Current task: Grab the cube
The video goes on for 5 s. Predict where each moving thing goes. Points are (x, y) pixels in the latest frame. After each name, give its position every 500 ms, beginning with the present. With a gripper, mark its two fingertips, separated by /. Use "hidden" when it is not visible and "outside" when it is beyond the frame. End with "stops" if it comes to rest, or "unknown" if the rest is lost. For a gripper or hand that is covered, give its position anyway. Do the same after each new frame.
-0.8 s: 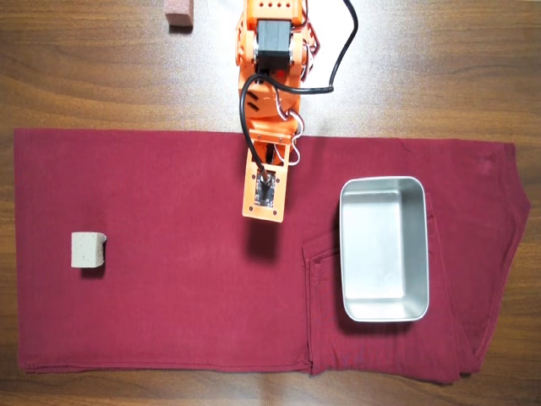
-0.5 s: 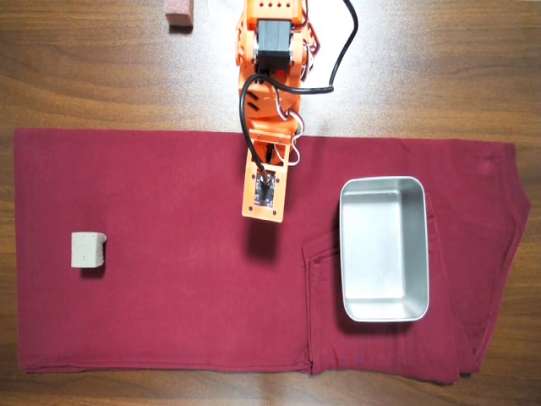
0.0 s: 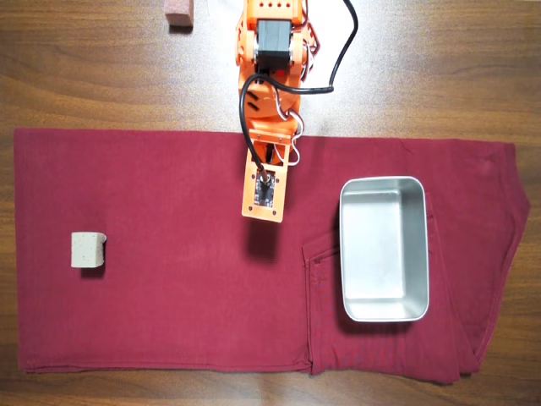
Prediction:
orange robot gripper: (267, 156)/(267, 162) (231, 173)/(253, 194) (168, 197)/(207, 234) (95, 222)/(124, 275) (90, 232)/(101, 294) (86, 235)/(95, 277) (194, 249)/(198, 280) (368, 248)/(369, 280) (379, 219)/(385, 254) (372, 223)/(380, 264) (309, 194)/(311, 214)

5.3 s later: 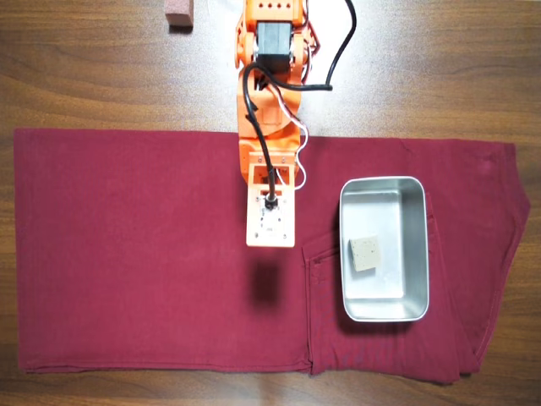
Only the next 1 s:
orange robot gripper: (270, 176)/(270, 184) (272, 157)/(272, 164) (271, 156)/(271, 163)

